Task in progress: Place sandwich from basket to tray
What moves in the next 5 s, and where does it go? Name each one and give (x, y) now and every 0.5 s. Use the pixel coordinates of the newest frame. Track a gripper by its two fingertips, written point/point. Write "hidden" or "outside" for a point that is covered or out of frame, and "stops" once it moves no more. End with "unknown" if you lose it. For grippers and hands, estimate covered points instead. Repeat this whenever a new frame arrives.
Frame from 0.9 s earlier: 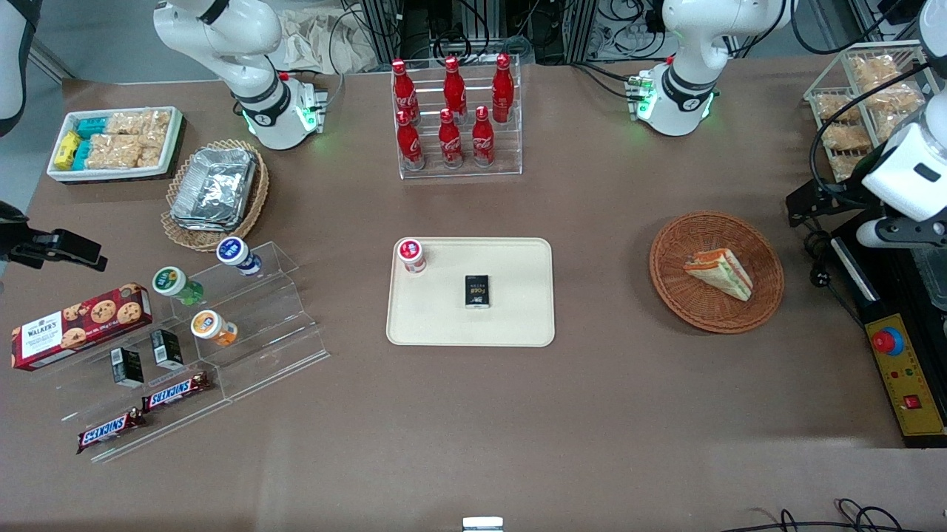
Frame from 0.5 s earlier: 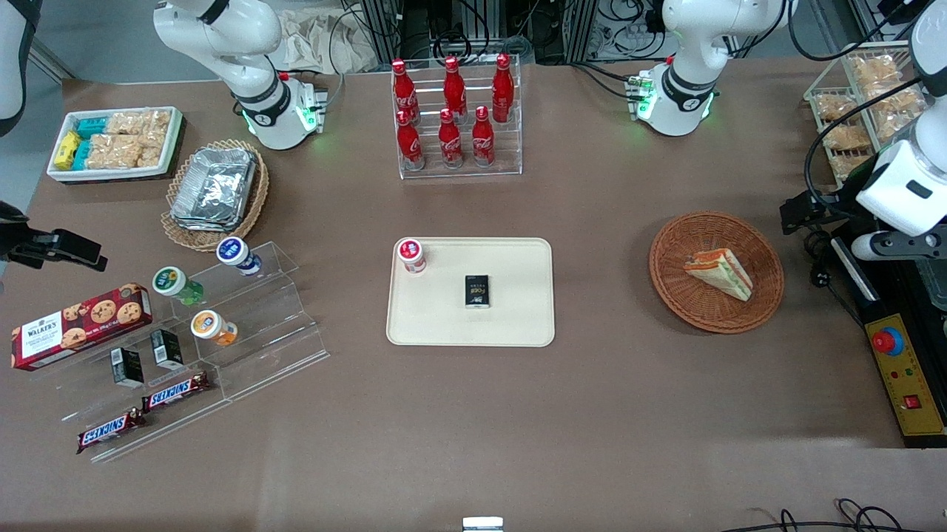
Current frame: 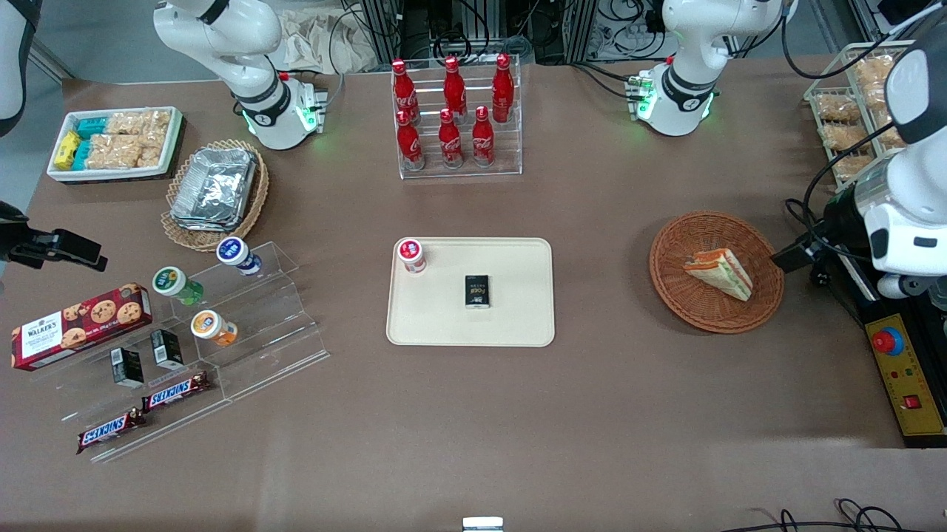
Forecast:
gripper: (777, 262)/(818, 230) (755, 282)/(777, 239) (732, 280)/(747, 243) (721, 285)/(735, 252) (733, 287)/(746, 256) (727, 287)/(740, 257) (722, 287)/(735, 256) (716, 281)/(723, 265) (718, 278)/(722, 269) (729, 267)/(734, 262) (711, 254)/(720, 249)

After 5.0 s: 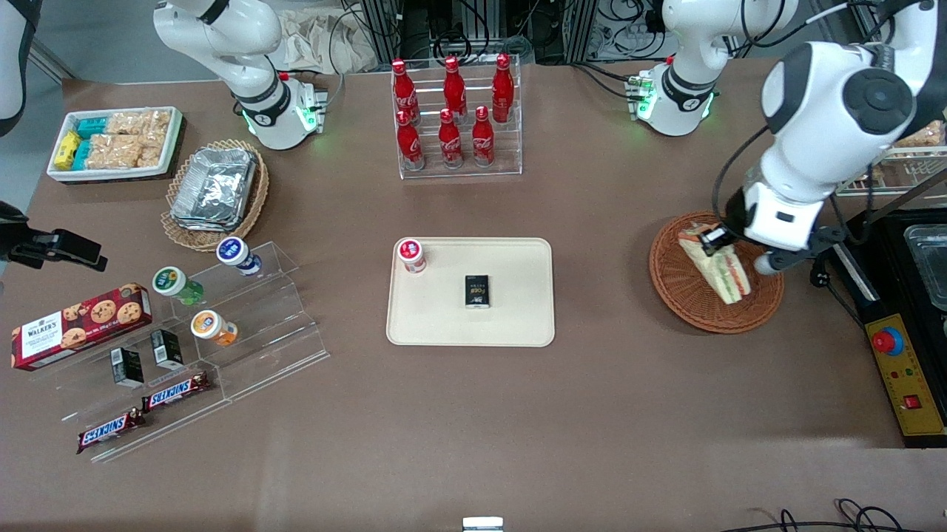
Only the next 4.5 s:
wrapped triangular sandwich: (716, 265) (657, 281) (597, 297) (541, 312) (534, 307) stops
gripper: (707, 253)/(715, 249) (643, 257)/(654, 256) (560, 274)/(570, 275) (530, 294)/(538, 294) (521, 293)/(529, 294) (512, 289)/(546, 289) (529, 276)/(573, 272) (586, 255)/(640, 251) (700, 257)/(764, 250) (788, 268)/(844, 257)

